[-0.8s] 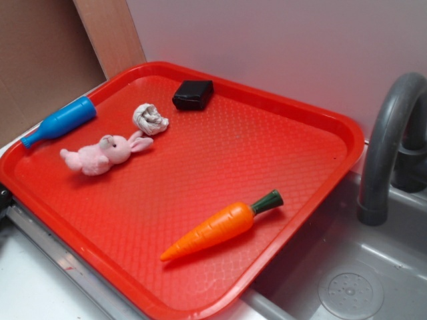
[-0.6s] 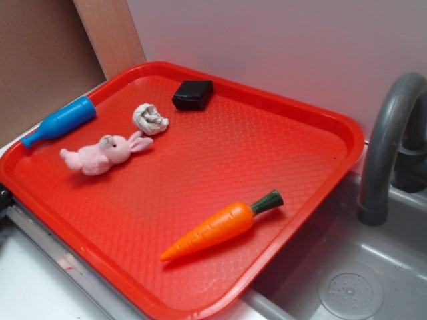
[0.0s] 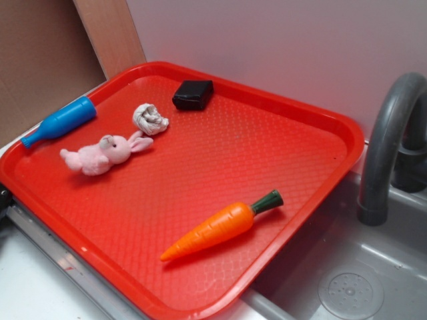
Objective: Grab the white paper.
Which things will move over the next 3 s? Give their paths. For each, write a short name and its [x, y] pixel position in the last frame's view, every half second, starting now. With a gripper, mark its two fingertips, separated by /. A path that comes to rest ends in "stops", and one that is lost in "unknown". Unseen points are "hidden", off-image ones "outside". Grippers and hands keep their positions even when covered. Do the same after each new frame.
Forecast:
robot's right gripper: outside outside outside/[27, 32] [53, 75]/[82, 79] [88, 95]/[120, 101] [111, 113]/[142, 121] [127, 122]/[151, 130]

